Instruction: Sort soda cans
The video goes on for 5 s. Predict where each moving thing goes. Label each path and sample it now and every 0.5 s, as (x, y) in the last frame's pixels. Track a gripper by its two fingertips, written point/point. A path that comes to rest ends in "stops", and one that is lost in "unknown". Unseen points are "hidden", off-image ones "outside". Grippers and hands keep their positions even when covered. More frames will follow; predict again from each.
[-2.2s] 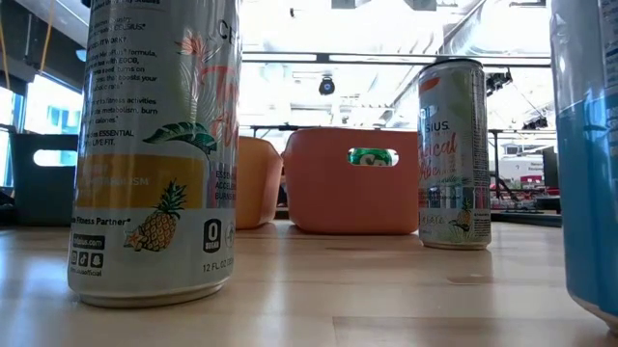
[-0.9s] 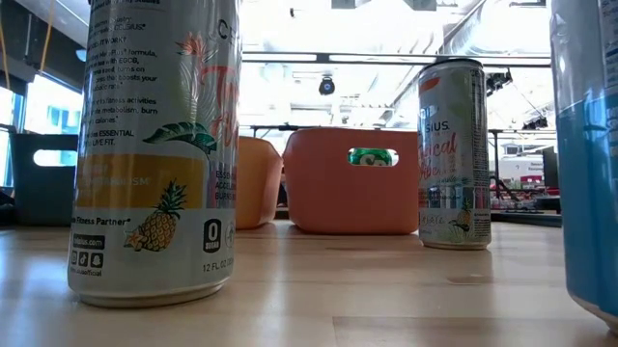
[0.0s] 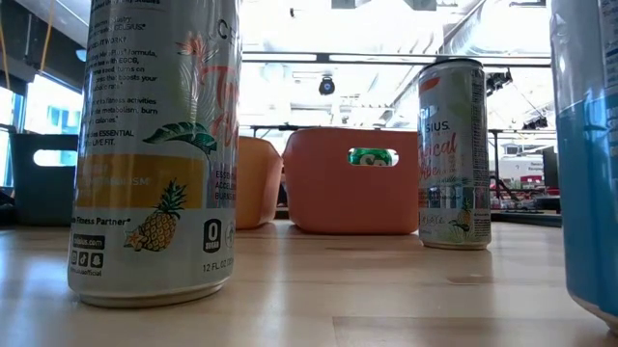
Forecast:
red soda can: hidden (419, 21) (272, 42) (245, 97) (256, 146) (257, 152) (258, 157) hidden hidden hidden hidden
robot's right gripper: outside outside/(435, 19) (261, 34)/(281, 59) (237, 83)/(260, 98) (250, 142)/(271, 150) (252, 145)/(277, 155) (248, 146)/(276, 156) (240, 159)/(270, 167) (237, 157)/(267, 165) (237, 157)/(266, 165) (242, 155)/(274, 162)

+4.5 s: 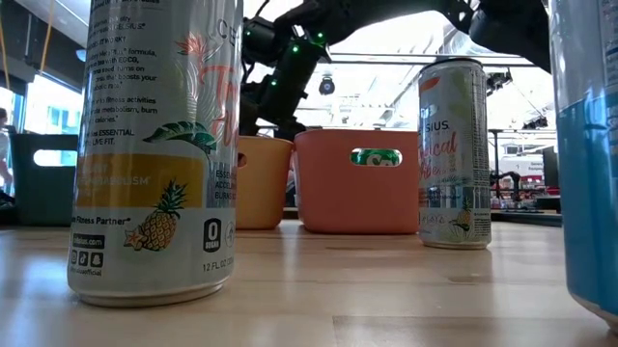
red soda can: hidden hidden hidden hidden hidden hidden hidden hidden (230, 70) (240, 57) (250, 44)
robot's left gripper: outside outside outside (223, 66)/(237, 23) (227, 165)/(258, 142) (227, 207)/(262, 197) (216, 204)/(242, 200) (232, 144)/(253, 131) (231, 63)/(239, 52) (245, 42)/(250, 36) (250, 27)/(254, 26)
robot's right gripper: (237, 157)/(266, 165) (242, 155)/(274, 162) (254, 137)/(283, 148) (301, 69)/(325, 79) (326, 62)/(350, 72) (321, 59)/(346, 71) (317, 57)/(343, 69) (309, 50)/(333, 63) (291, 15)/(305, 42) (260, 20)/(276, 49) (248, 16)/(263, 50)

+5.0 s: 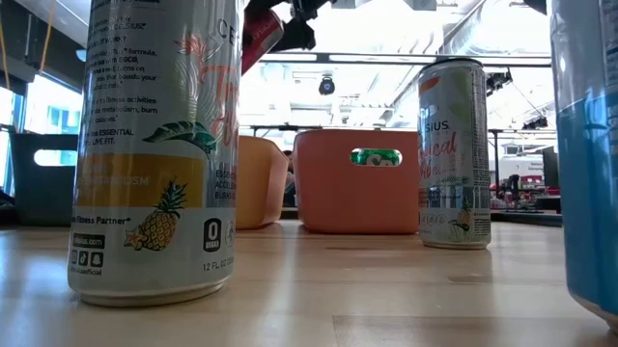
red soda can: (250, 44) (263, 47) (276, 49) (279, 33) (280, 21) hidden hidden hidden hidden hidden (247, 24)
robot's left gripper: (250, 27)/(254, 26) (251, 28)/(253, 27) (241, 34)/(249, 27) (201, 20)/outside outside outside outside outside outside outside (226, 35)/(237, 11)
robot's right gripper: (248, 16)/(263, 50) (247, 20)/(259, 43) (268, 23)/(278, 43) (302, 24)/(309, 43) outside outside outside outside outside outside outside

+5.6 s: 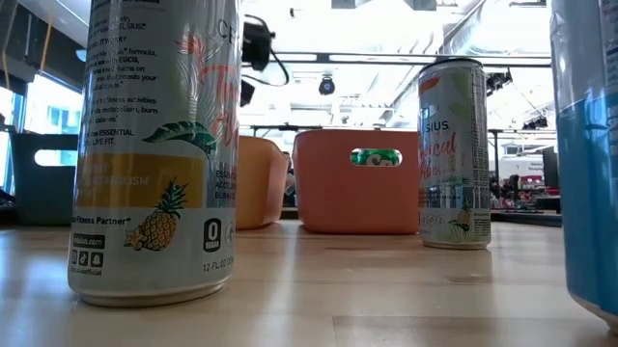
pink plastic bin: (365, 181) (365, 181) (365, 181) (365, 181) (365, 181) (365, 181) (365, 181) (363, 181) (339, 182) stops
green soda can: (377, 166) (377, 166) (377, 166) (377, 166) (377, 166) (377, 166) (377, 166) (375, 166) (354, 168) stops
robot's left gripper: (196, 137)/(206, 134) (207, 163)/(214, 162) (209, 159)/(218, 156) (216, 86)/(233, 72) (224, 55)/(231, 11) (236, 20)/outside (233, 15)/outside (226, 27)/outside (225, 28)/outside (222, 31)/outside (221, 32)/outside
robot's right gripper: outside outside outside outside outside (411, 21)/(421, 31) (479, 139)/(480, 139) (437, 152)/(437, 152) (398, 162)/(398, 162) (423, 144)/(423, 144) outside

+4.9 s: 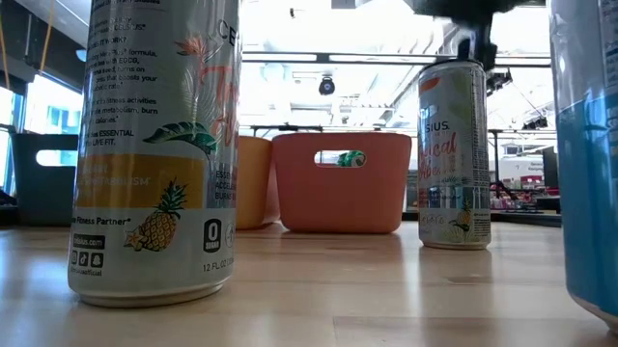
blue and silver can: (594, 149) (594, 149) (594, 149) (594, 149) (594, 149) (594, 149) (589, 149) (552, 149) (445, 68) (317, 7) hidden
robot's left gripper: (221, 32)/outside (220, 36)/outside (219, 20)/outside (207, 9)/outside (206, 11)/outside (205, 11)/outside (205, 11)/outside (205, 10)/outside outside outside outside
robot's right gripper: (413, 17)/(413, 17) outside outside outside outside outside outside (609, 63)/(560, 135) outside/(512, 21) outside outside

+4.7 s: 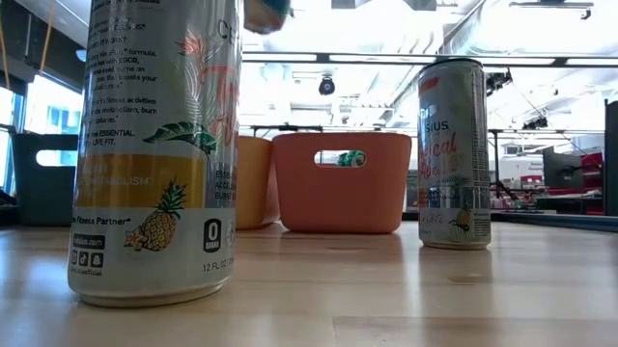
blue and silver can: (263, 6) hidden (220, 29) (223, 32) (221, 29) hidden hidden hidden hidden hidden hidden
robot's left gripper: outside outside outside (229, 37)/(227, 2) (207, 43)/(201, 14) (176, 54)/(186, 32) (140, 106)/(167, 99) (132, 138)/(162, 132) (127, 157)/(160, 153) (130, 167)/(166, 161) (135, 160)/(170, 151)
robot's right gripper: outside outside outside/(231, 9) outside/(235, 16) outside/(245, 7) outside outside/(267, 9) outside/(265, 7) stops

